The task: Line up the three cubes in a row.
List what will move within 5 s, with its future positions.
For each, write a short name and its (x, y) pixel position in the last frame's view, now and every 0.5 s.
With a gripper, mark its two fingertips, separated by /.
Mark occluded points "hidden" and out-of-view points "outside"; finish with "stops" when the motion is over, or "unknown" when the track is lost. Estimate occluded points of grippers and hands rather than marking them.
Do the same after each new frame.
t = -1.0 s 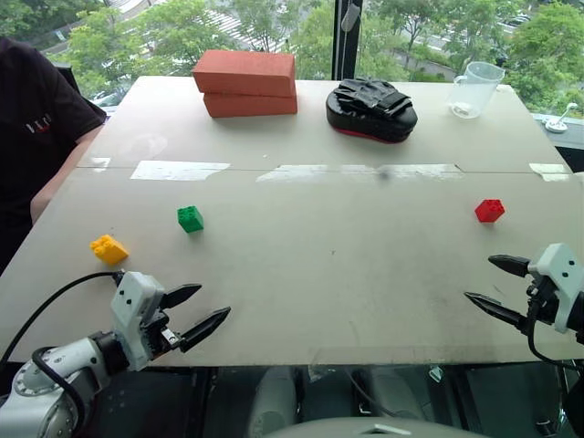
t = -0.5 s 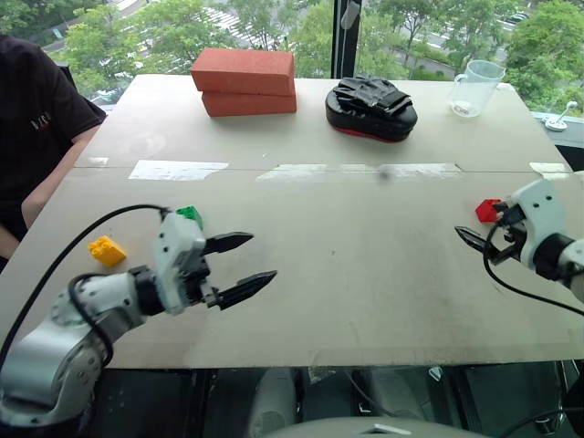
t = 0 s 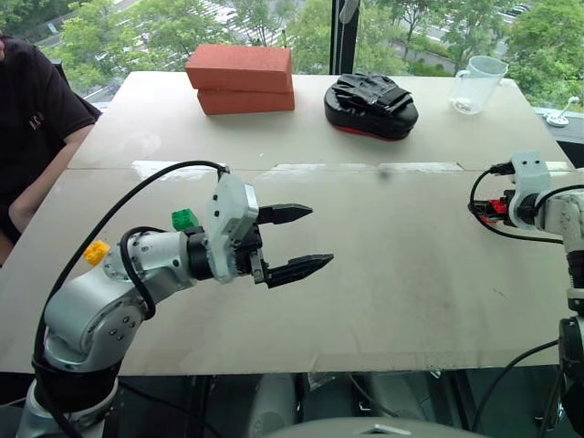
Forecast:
red cube: (490, 211) (417, 210) (367, 216) (359, 225) (359, 226) (360, 226) (361, 227) stops
green cube: (185, 222) (180, 224) (184, 223) (186, 222) (187, 221) (187, 220) (221, 219) (301, 220) (318, 224) stops
yellow cube: (101, 255) (97, 259) (101, 256) (103, 254) (104, 253) (106, 252) (107, 250) (111, 247) stops
left gripper: (313, 211)/(334, 255) (299, 230)/(318, 275) (284, 239)/(303, 284) (278, 237)/(299, 282) (227, 223)/(258, 249) (160, 211)/(198, 209) (213, 215)/(232, 221) (302, 211)/(312, 232) (320, 214)/(326, 235) (306, 211)/(316, 230) (201, 215)/(233, 225)
right gripper: (476, 201)/(469, 209) (414, 197)/(407, 215) (364, 201)/(364, 223) (354, 208)/(357, 236) (355, 195)/(355, 239) (365, 184)/(356, 240) (389, 198)/(376, 254) (427, 220)/(405, 269) (446, 235)/(418, 281) (444, 236)/(416, 282) (410, 225)/(390, 276)

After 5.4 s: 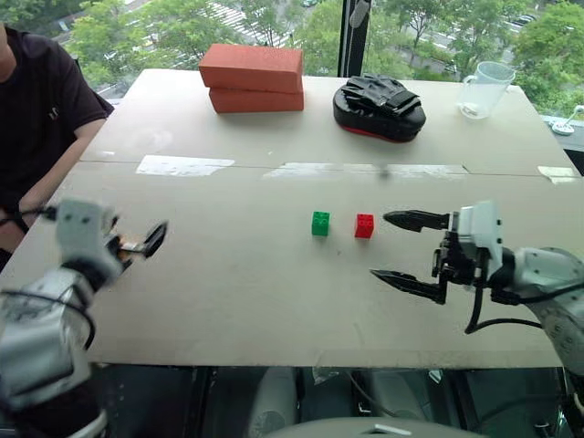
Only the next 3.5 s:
yellow cube: (111, 246) (121, 241) (115, 242) (196, 221) (253, 219) (278, 221) (276, 222) (272, 223)
left gripper: (117, 217)/(167, 222) (86, 243)/(129, 236) (97, 243)/(123, 237) (183, 222)/(205, 223) (245, 212)/(256, 224) (274, 210)/(278, 228) (280, 203)/(280, 235) (241, 208)/(255, 238)
right gripper: (382, 216)/(370, 270) (366, 216)/(359, 270) (366, 217)/(361, 270) (374, 219)/(366, 271) (402, 225)/(387, 275) (422, 232)/(402, 280) (422, 230)/(401, 279) (443, 236)/(420, 278)

